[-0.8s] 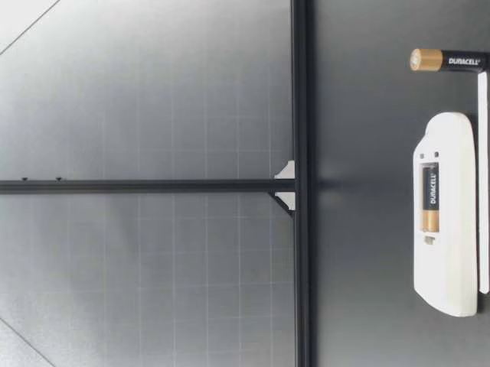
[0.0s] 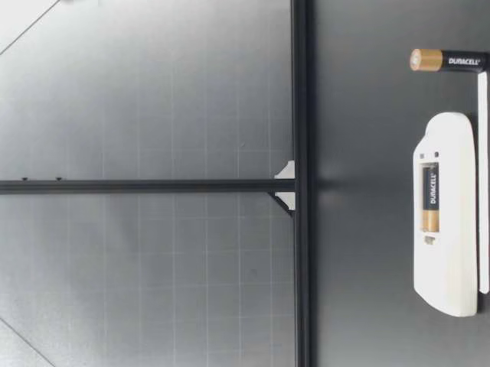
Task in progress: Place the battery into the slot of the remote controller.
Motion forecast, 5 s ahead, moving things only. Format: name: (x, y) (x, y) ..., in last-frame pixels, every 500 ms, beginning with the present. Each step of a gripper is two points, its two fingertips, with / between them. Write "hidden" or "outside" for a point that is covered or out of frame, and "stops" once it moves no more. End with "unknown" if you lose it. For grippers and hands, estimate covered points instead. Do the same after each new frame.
black and copper Duracell battery: (449, 60) (449, 60) (449, 60) (449, 60) (449, 60) (449, 60) (421, 82) (385, 109) (340, 147) (369, 164) (398, 182)
robot's left gripper: outside outside outside outside outside outside outside outside (285, 348)/(285, 348) (353, 321)/(353, 321) (388, 310)/(388, 310)
robot's right gripper: outside (214, 28)/(214, 28) (321, 47)/(299, 65) (387, 50)/(352, 69) (413, 50)/(376, 67) (419, 54)/(391, 66) (409, 58)/(397, 64) (345, 98)/(336, 101) (313, 126)/(306, 128) (345, 147)/(337, 148) (371, 162)/(361, 162)

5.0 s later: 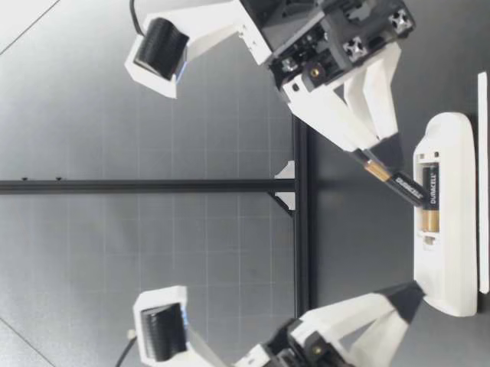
black and copper Duracell battery: (398, 182) (412, 188) (426, 194) (431, 192) (433, 190) (433, 190) (435, 192) (436, 194) stops
robot's left gripper: (388, 310)/(388, 310) (403, 306)/(403, 306) (403, 306)/(403, 306) (402, 306)/(402, 306) (401, 306)/(401, 306) (401, 307)/(401, 307) (402, 308)/(402, 308) (402, 308)/(402, 308) (401, 308)/(401, 308) (335, 239)/(335, 239) (375, 205)/(375, 205)
robot's right gripper: (371, 162)/(361, 162) (388, 162)/(377, 162) (407, 170)/(396, 170) (409, 172)/(374, 171) (325, 158)/(339, 142) (359, 125)/(362, 122) (374, 144)/(376, 142) (391, 161)/(394, 158) (406, 158)/(408, 155) (312, 126)/(314, 124) (313, 107)/(315, 105)

